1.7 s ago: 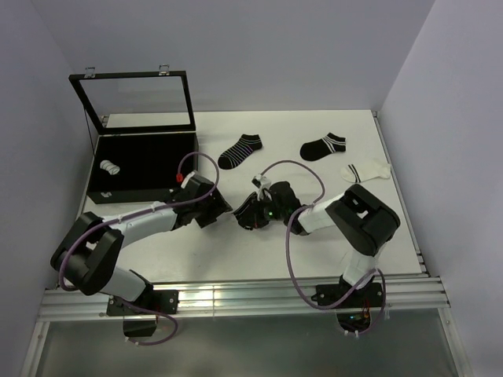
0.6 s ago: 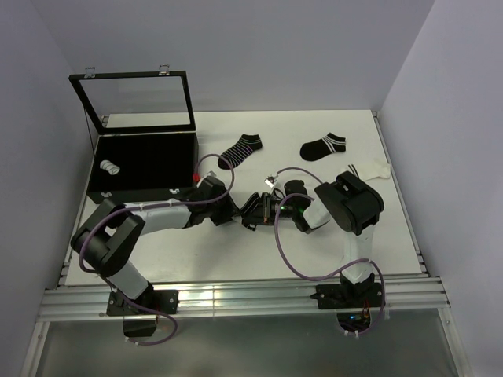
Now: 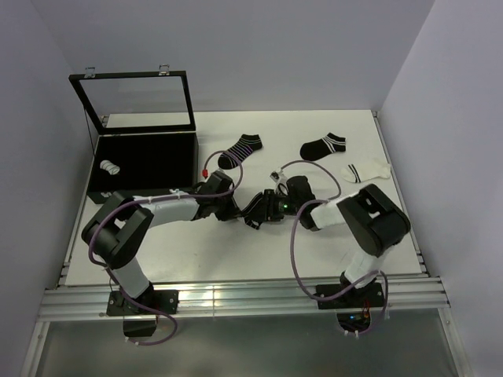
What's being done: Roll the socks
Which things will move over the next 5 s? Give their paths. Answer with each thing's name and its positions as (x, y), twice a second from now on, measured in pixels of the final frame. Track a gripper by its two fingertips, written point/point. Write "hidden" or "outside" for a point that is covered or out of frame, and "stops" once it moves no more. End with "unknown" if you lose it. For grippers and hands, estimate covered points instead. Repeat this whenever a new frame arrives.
robot's left gripper: (239, 215)/(241, 214) (239, 216)/(241, 215) (239, 216)/(241, 215) (239, 216)/(241, 215) (226, 214)/(242, 206) (243, 210)/(255, 207) (258, 212)/(258, 212) (255, 209)/(255, 209) (253, 207)/(253, 207) (246, 204)/(247, 204) (229, 195)/(243, 188)
robot's right gripper: (249, 217)/(253, 217) (244, 216)/(251, 212) (241, 227)/(249, 219) (245, 222)/(246, 221) (250, 226)/(250, 226) (250, 226)/(250, 226) (250, 226)/(250, 226) (253, 227)/(253, 227) (250, 226)/(250, 226) stops

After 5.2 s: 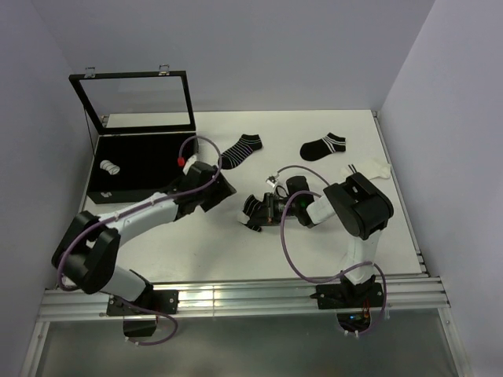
robot's left gripper: (220, 201)/(235, 190) (230, 225)/(242, 217) (238, 220)/(246, 215) (243, 217)/(248, 214) (244, 216)/(248, 214) (244, 216)/(249, 214) (242, 215)/(248, 212) (220, 214)/(235, 205) (221, 219)/(235, 210) (226, 215)/(239, 207) (233, 212)/(238, 209)
robot's right gripper: (249, 224)/(249, 224) (249, 223)/(249, 223) (249, 223)/(250, 223) (254, 216)/(260, 216) (253, 216)/(259, 212) (249, 224)/(256, 219) (250, 219)/(252, 217) (246, 218)/(246, 218) stops

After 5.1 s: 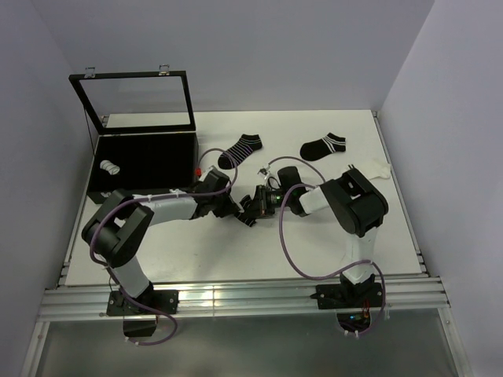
robot's left gripper: (235, 211)/(238, 209) (238, 209)/(240, 209) (238, 210)/(240, 209) (238, 210)/(240, 209) (225, 215)/(239, 208) (218, 217)/(232, 209) (222, 216)/(234, 208) (232, 211)/(237, 208) stops
robot's right gripper: (243, 217)/(244, 217) (246, 218)/(252, 214) (243, 222)/(252, 215) (245, 220)/(247, 218) (245, 219)/(245, 219) (243, 220)/(243, 220) (244, 220)/(244, 220) (244, 219)/(245, 219) (245, 207)/(254, 203) (241, 223)/(251, 213) (243, 218)/(244, 217)

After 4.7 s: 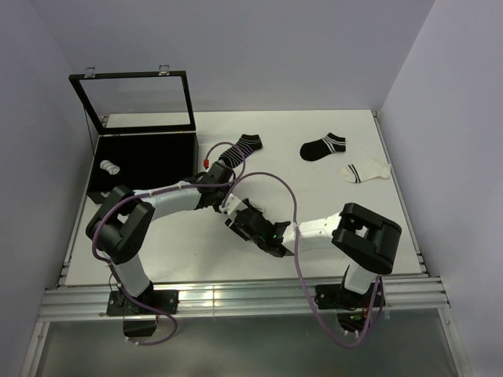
robot's left gripper: (235, 209)/(237, 208) (225, 212)/(238, 207) (211, 219)/(227, 208) (217, 219)/(232, 210) (226, 213)/(234, 208) (233, 209)/(236, 207) (233, 209)/(236, 208) (233, 210)/(236, 208) (222, 213)/(236, 208) (211, 213)/(228, 204) (220, 216)/(234, 208)
robot's right gripper: (240, 224)/(248, 214) (242, 219)/(242, 219) (242, 219)/(242, 219) (241, 219)/(241, 219) (242, 219)/(242, 219) (243, 214)/(250, 213) (240, 219)/(251, 210) (236, 226)/(244, 217) (240, 219)/(240, 219) stops

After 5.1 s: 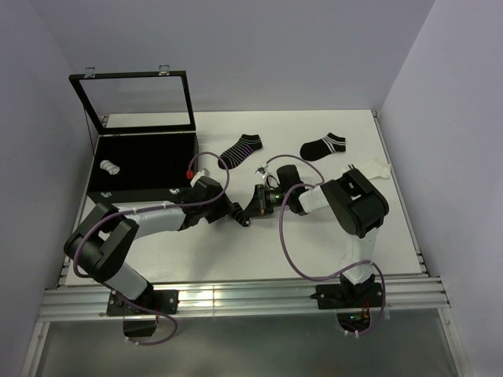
black striped sock with white toe: (240, 214) (241, 211) (241, 211) hidden hidden (237, 212) (234, 215) (234, 214) (224, 206) (179, 165) (155, 161)
robot's left gripper: (223, 214)/(235, 207) (234, 207)/(236, 205) (233, 208)/(236, 206) (233, 208)/(236, 207) (215, 215)/(234, 205) (219, 222)/(235, 210) (225, 217)/(240, 206) (232, 211)/(238, 207) (221, 207)/(228, 204) (165, 157)/(171, 152) (124, 151)/(128, 146)
robot's right gripper: (242, 217)/(242, 217) (243, 215)/(251, 212) (241, 219)/(252, 211) (245, 221)/(247, 218) (247, 216)/(247, 216) (241, 220)/(242, 220) (239, 222)/(239, 222) (239, 219)/(240, 219) (245, 197)/(260, 197) (276, 184)/(299, 180) (295, 175)/(321, 172)

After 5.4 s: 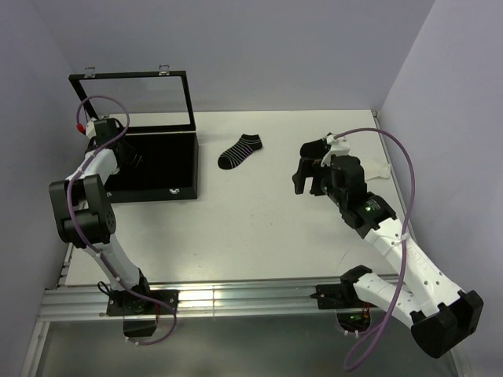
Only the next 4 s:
robot's left gripper: (126, 157)/(130, 152) (126, 159)/(131, 153) (129, 162)/(133, 157) (131, 168)/(135, 163) (133, 170)/(138, 165) (134, 170)/(139, 166) (128, 170)/(141, 158) (115, 156)/(131, 139) (118, 156)/(144, 140)
robot's right gripper: (294, 176)/(321, 174) (294, 176)/(321, 174) (295, 176)/(322, 174) (295, 176)/(322, 173) (295, 176)/(322, 173) (295, 177)/(322, 174) (295, 177)/(321, 174) (292, 176)/(318, 174) (267, 164)/(288, 163)

